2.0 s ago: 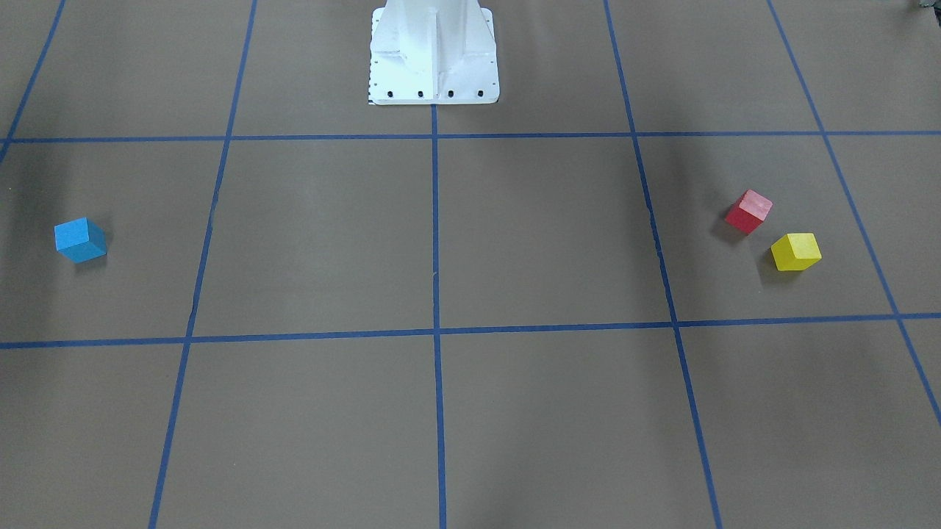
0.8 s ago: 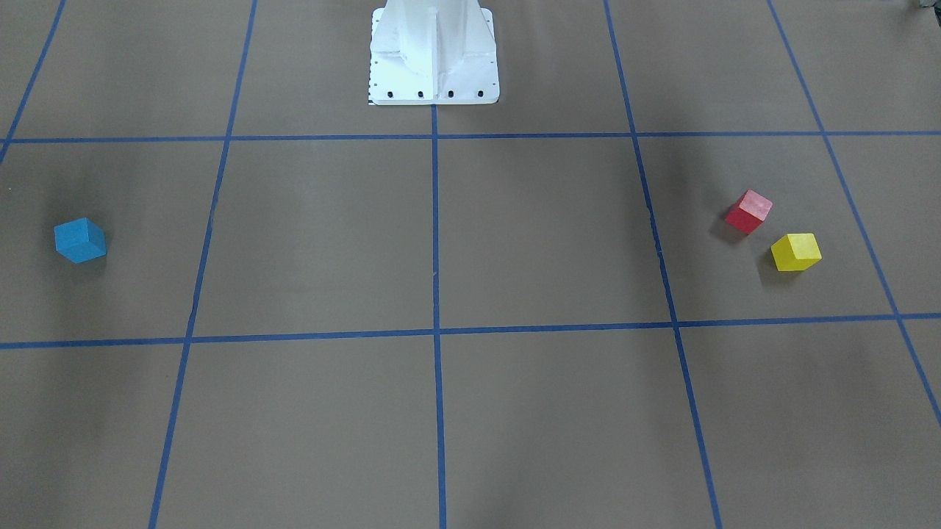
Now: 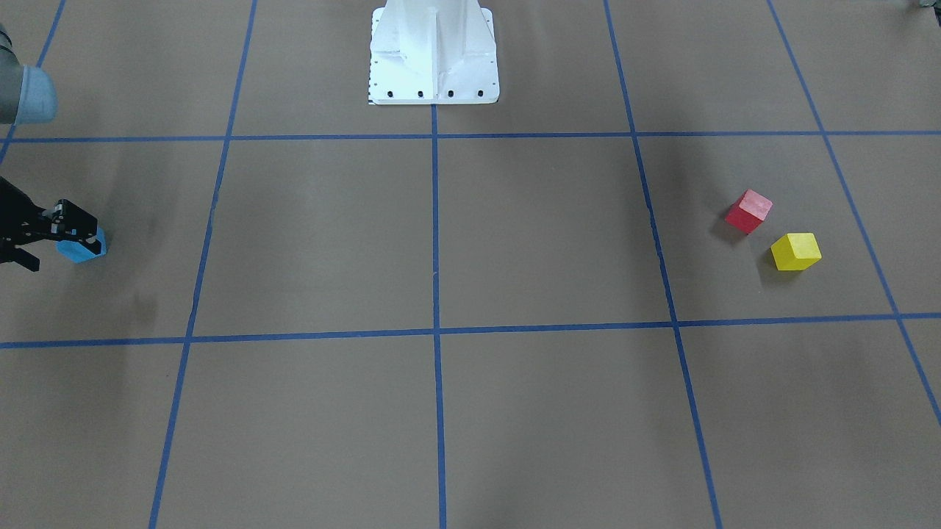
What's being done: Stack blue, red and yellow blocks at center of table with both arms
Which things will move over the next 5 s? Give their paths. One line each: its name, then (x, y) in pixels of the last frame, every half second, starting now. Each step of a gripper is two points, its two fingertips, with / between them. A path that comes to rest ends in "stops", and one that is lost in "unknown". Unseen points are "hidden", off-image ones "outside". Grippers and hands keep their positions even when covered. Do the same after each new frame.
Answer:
blue block: (79, 240) (79, 240) (79, 240) (104, 262) (146, 300) (238, 299) (352, 281) (465, 263) (440, 273) stops
robot's right gripper: (98, 251)/(41, 267) (99, 245)/(44, 260) (111, 242)/(59, 256) (103, 244)/(73, 252) (149, 287)/(115, 295) (293, 338)/(256, 346) (441, 289)/(408, 294) (479, 265)/(450, 270) (458, 274)/(429, 277) (457, 270)/(420, 272) (454, 243)/(394, 246)

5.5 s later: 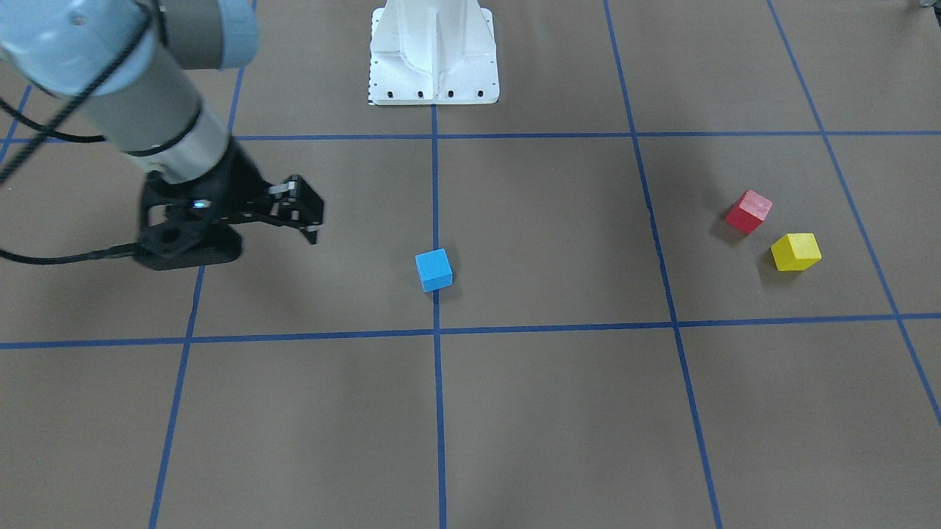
red block: (748, 212) (748, 212) (748, 212) (748, 212) (748, 212) (747, 212) (746, 212) (678, 218) (595, 226) (512, 234) (468, 246)
robot's left gripper: outside (905, 209)/(845, 206) (848, 174)/(807, 189) (800, 184)/(767, 208) (776, 189)/(743, 213) (769, 195)/(736, 219) (761, 209)/(737, 227) (752, 202)/(731, 215) (689, 199)/(660, 210) (537, 228)/(504, 233) (461, 269)/(430, 275)
robot's right gripper: (318, 238)/(250, 246) (104, 268)/(30, 285) (52, 283)/outside (50, 288)/outside (51, 290)/outside (49, 290)/outside (45, 290)/outside (41, 291)/outside (38, 290)/outside outside outside

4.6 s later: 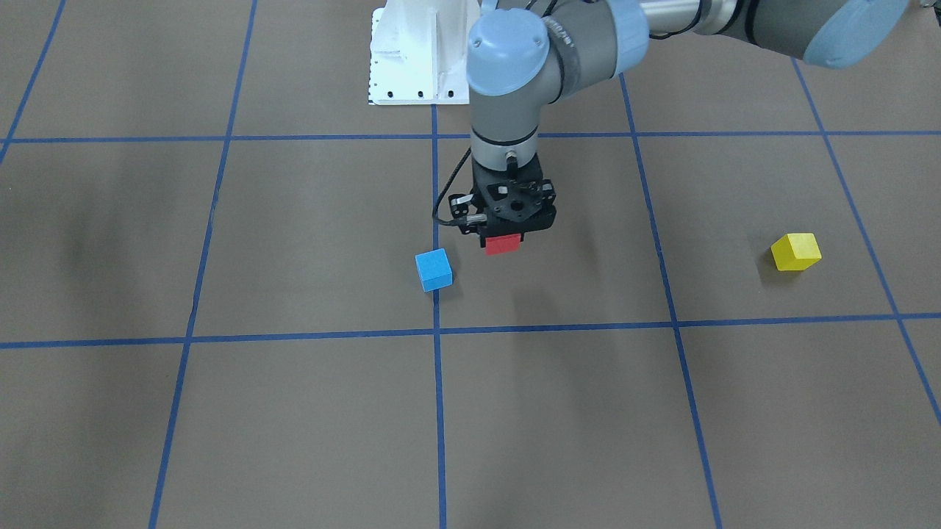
red block: (500, 235) (462, 248) (429, 258) stops
robot's left gripper: (519, 237)/(487, 242) (457, 270)/(425, 275) (445, 262)/(415, 270) (447, 261)/(418, 269) (448, 261)/(418, 269) (448, 261)/(419, 269) (457, 253)/(408, 267) (461, 248)/(406, 262) (609, 226)/(549, 234) (768, 239)/(713, 243) (814, 235)/(763, 236)

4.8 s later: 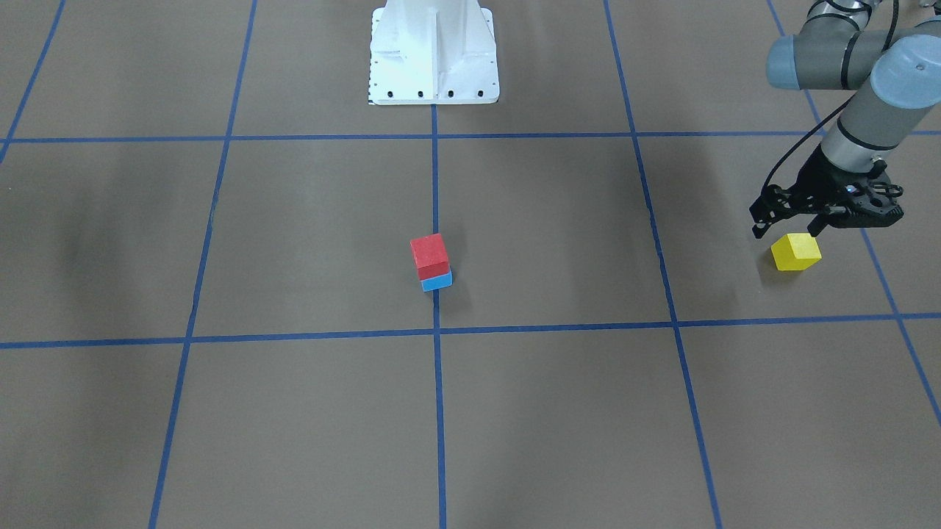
yellow block: (795, 251) (795, 251) (796, 252) (797, 252) (797, 253) (797, 252) (796, 249) (795, 246) (778, 244) (731, 246) (599, 253)
robot's left gripper: (806, 234)/(755, 235) (825, 240)/(775, 240) (837, 248)/(787, 249) (836, 256)/(786, 257) (832, 258)/(783, 258) (829, 259)/(782, 259) (828, 259)/(783, 258) (817, 259)/(786, 259) (801, 246)/(772, 244) (749, 251)/(715, 253) (542, 251)/(505, 260)

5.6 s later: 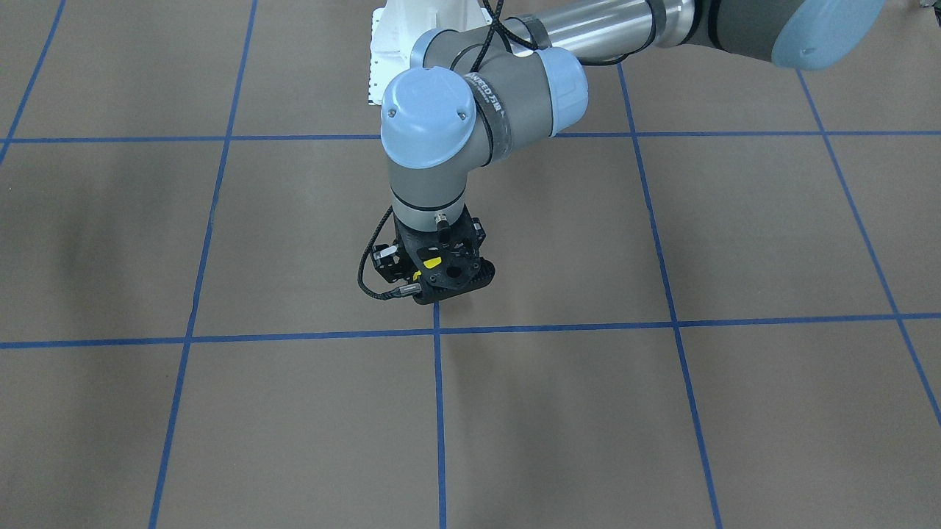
yellow block: (428, 262) (437, 256) (445, 251) (439, 247) (434, 243) stops
robot's left gripper: (446, 273)/(412, 283) (464, 270)/(431, 279) (460, 258)/(428, 266) (453, 251)/(421, 259) (450, 246)/(418, 254) (448, 245)/(416, 253) (448, 245)/(416, 253) (456, 241)/(407, 253) (460, 224)/(402, 236) (603, 192)/(543, 194) (852, 233)/(781, 227)

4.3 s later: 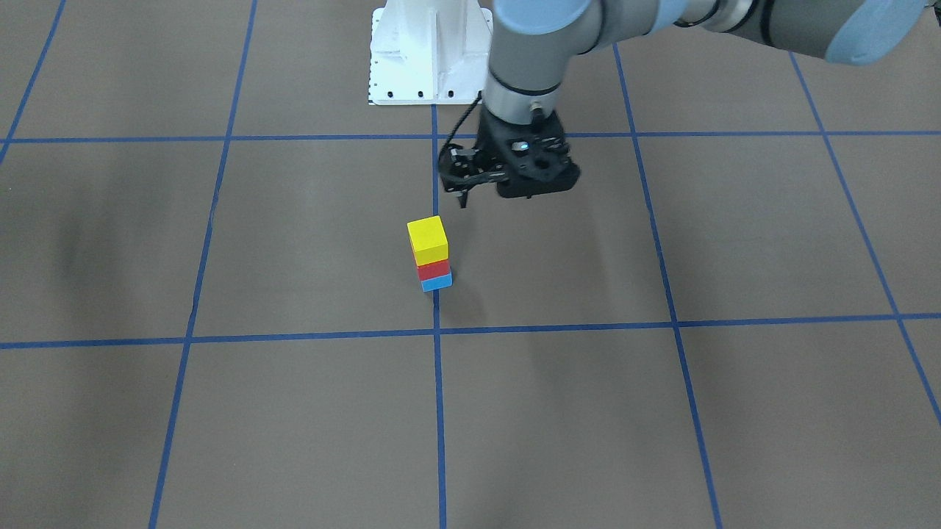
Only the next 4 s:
robot's left gripper: (522, 197)/(463, 205) (751, 213)/(686, 212) outside/(900, 235) outside outside outside outside outside outside

